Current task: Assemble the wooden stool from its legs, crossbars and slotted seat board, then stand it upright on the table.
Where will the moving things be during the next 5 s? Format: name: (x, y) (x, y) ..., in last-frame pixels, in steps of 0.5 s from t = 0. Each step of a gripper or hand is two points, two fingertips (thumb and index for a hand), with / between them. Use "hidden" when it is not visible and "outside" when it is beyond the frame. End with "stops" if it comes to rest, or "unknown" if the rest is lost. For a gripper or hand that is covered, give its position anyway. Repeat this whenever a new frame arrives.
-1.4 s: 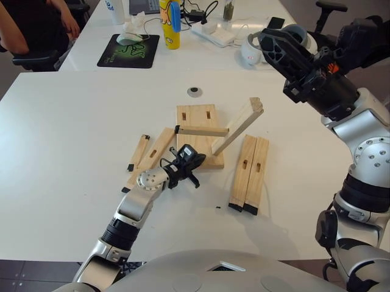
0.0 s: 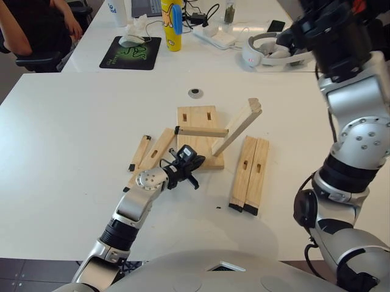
left gripper: (205, 158)/(203, 156) (205, 159)/(202, 157) (204, 159)/(201, 157) (202, 154)/(200, 153) (206, 148)/(203, 147) (209, 145)/(207, 144) (211, 144)/(208, 143) (212, 142)/(210, 141) (210, 141)/(208, 139) stops
right gripper: (305, 0)/(314, 0) (304, 36)/(311, 35) (303, 71)/(308, 71) (279, 127)/(282, 125) (251, 157)/(259, 156) (240, 160)/(254, 160) (237, 162)/(253, 163) (233, 164)/(252, 165) (235, 165)/(253, 164) (232, 164)/(249, 166) (231, 164)/(246, 165)

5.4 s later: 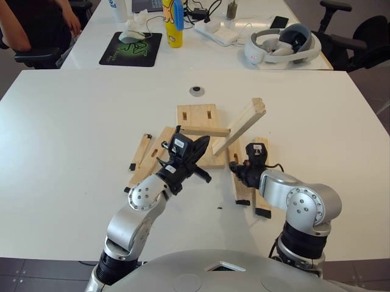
wooden stool leg with black tip: (238, 169) (275, 105) (312, 41) (299, 21) (212, 66) (221, 73) (225, 78) (198, 70) (170, 61) (154, 82) (141, 109)
wooden stool leg with black tip: (263, 177) (263, 177) (263, 177) (263, 177) (263, 177) (263, 177) (263, 177) (263, 177) (263, 177) (262, 172) (259, 166)
left gripper: (210, 137)/(207, 136) (190, 84)/(185, 83) (171, 32)/(163, 31) (167, 0)/(157, 0) (186, 0)/(177, 0) (213, 2)/(202, 0) (218, 24)/(217, 15) (182, 13)/(180, 8) (145, 2)/(144, 1) (138, 42)/(136, 38) (139, 95)/(135, 86)
right gripper: (230, 164)/(245, 163) (273, 101)/(285, 100) (316, 38)/(325, 38) (306, 22)/(313, 17) (219, 77)/(224, 60) (229, 88)/(232, 67) (236, 97)/(238, 75) (249, 137)/(252, 120) (263, 177)/(265, 166) (237, 179)/(240, 172) (202, 171)/(204, 169)

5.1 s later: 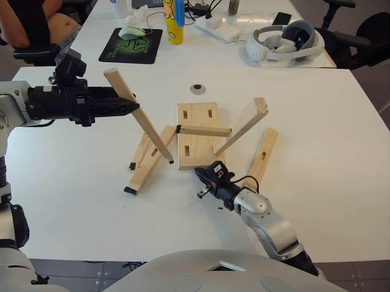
wooden stool leg: (241, 125) (244, 123) (246, 120) (246, 117) (246, 117) (246, 117) (245, 117) (247, 119) (248, 118) stops
wooden crossbar: (203, 131) (206, 129) (209, 127) (210, 125) (210, 125) (210, 125) (210, 125) (210, 126) (212, 125) stops
wooden stool leg with black tip: (138, 114) (146, 115) (155, 115) (162, 116) (169, 119) (169, 120) (173, 121) (176, 123) stops
left gripper: (140, 106)/(135, 96) (149, 108)/(143, 97) (158, 110)/(151, 98) (166, 114)/(159, 101) (173, 119)/(167, 104) (172, 122)/(167, 106) (178, 125)/(173, 109) (182, 126)/(178, 110) stops
right gripper: (194, 170)/(197, 168) (198, 165)/(200, 163) (201, 160)/(203, 157) (203, 154)/(205, 152) (202, 155)/(205, 153) (201, 155)/(204, 153) (200, 155)/(203, 154) (198, 157)/(200, 155) (194, 146)/(197, 144) (189, 103)/(192, 101) (189, 123)/(192, 121)

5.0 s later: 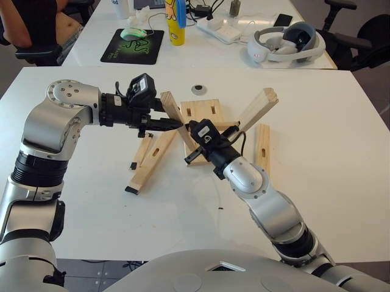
slotted wooden seat board: (205, 132) (208, 132) (208, 132) (210, 132) (213, 132) (214, 132) (216, 132) (215, 133) (212, 133) stops
wooden stool leg: (250, 118) (255, 119) (255, 120) (256, 121) (258, 122) (259, 122) (260, 123) (260, 123) (257, 122) stops
wooden crossbar: (213, 125) (216, 126) (217, 127) (218, 127) (220, 127) (222, 127) (223, 127) (223, 128) (220, 127) stops
wooden stool leg with black tip: (179, 121) (182, 122) (183, 120) (185, 119) (187, 119) (189, 119) (191, 119) (192, 120) (189, 120) stops
left gripper: (183, 125)/(180, 108) (187, 125)/(183, 109) (188, 124)/(184, 108) (189, 123)/(186, 107) (191, 123)/(188, 106) (193, 123)/(190, 106) (196, 124)/(193, 107) (195, 119)/(191, 101) (187, 106)/(181, 83) (186, 94)/(179, 72) (198, 86)/(192, 71)
right gripper: (189, 123)/(192, 121) (192, 90)/(195, 88) (205, 136)/(208, 135) (211, 150)/(213, 148) (214, 150)/(216, 148) (215, 150)/(217, 148) (214, 150)/(217, 148) (213, 151)/(216, 149) (211, 151)/(214, 149) stops
person's left hand: outside outside outside outside outside (65, 24)/(68, 28) (69, 25)/(75, 30) (71, 26)/(78, 32) (67, 27)/(74, 34) (64, 28)/(71, 35) (64, 28)/(70, 35)

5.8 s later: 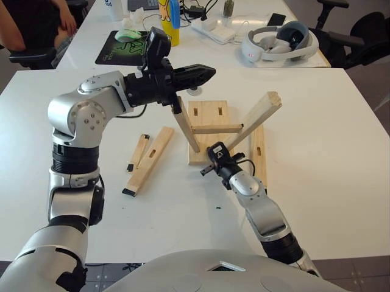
wooden stool leg: (253, 122) (250, 124) (249, 126) (249, 128) (252, 128) (252, 128) (251, 129) (252, 129) (253, 129) (252, 130) (248, 130)
left gripper: (216, 72)/(213, 69) (221, 28)/(218, 26) (244, 23)/(241, 20) (211, 37)/(208, 35) (130, 33)/(126, 32) (131, 81)/(128, 81) (156, 98)/(153, 97) (143, 96)/(140, 95) (131, 105)/(128, 105) (143, 131)/(140, 130) (163, 152)/(161, 150)
right gripper: (207, 148)/(210, 147) (207, 152)/(210, 150) (206, 153)/(209, 151) (205, 150)/(208, 148) (205, 143)/(207, 141) (277, 121)/(280, 120) (283, 116)/(286, 115) (285, 118)/(289, 116) (283, 124)/(287, 123) (255, 143)/(258, 141) (232, 161)/(235, 159)
person's left hand: (63, 28)/(69, 35) (66, 34)/(73, 42) (67, 36)/(74, 43) (67, 36)/(74, 44) (68, 26)/(76, 33) stops

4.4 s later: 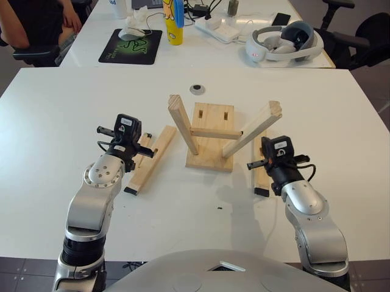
slotted wooden seat board: (211, 137) (211, 137) (207, 138) (201, 135) (202, 135) (205, 136) (209, 141) (217, 156) (220, 163) stops
wooden stool leg: (252, 130) (250, 130) (241, 132) (225, 130) (216, 132) (209, 134) (198, 136) (180, 140) (177, 139) stops
wooden crossbar: (215, 133) (213, 133) (205, 133) (193, 127) (189, 124) (186, 123) (185, 121) (189, 121) (192, 121) stops
wooden stool leg with black tip: (183, 124) (181, 124) (172, 121) (164, 110) (164, 105) (166, 101) (172, 97) (192, 97) (199, 97) stops
wooden stool leg with black tip: (261, 159) (261, 159) (261, 159) (261, 159) (261, 159) (261, 159) (263, 160) (269, 163) stops
left gripper: (138, 126)/(135, 125) (160, 149)/(158, 147) (175, 163)/(173, 161) (172, 155)/(170, 153) (173, 154)/(171, 152) (175, 155)/(173, 153) (176, 155)/(174, 152) (159, 135)/(157, 132) (142, 127)/(140, 124) (161, 161)/(159, 158) (180, 178)/(179, 175)
right gripper: (261, 139)/(264, 137) (234, 158)/(237, 156) (224, 170)/(226, 168) (201, 169)/(203, 167) (200, 161)/(202, 159) (204, 151)/(206, 149) (204, 143)/(206, 140) (206, 134)/(208, 131) (233, 126)/(234, 123) (248, 132)/(249, 130) (256, 138)/(257, 136)
person's left hand: (68, 26)/(76, 33) (68, 26)/(76, 33) (67, 26)/(74, 32) (68, 25)/(76, 32) (67, 25)/(75, 31) (66, 24)/(74, 30) (64, 23)/(71, 28) (59, 19)/(66, 25) stops

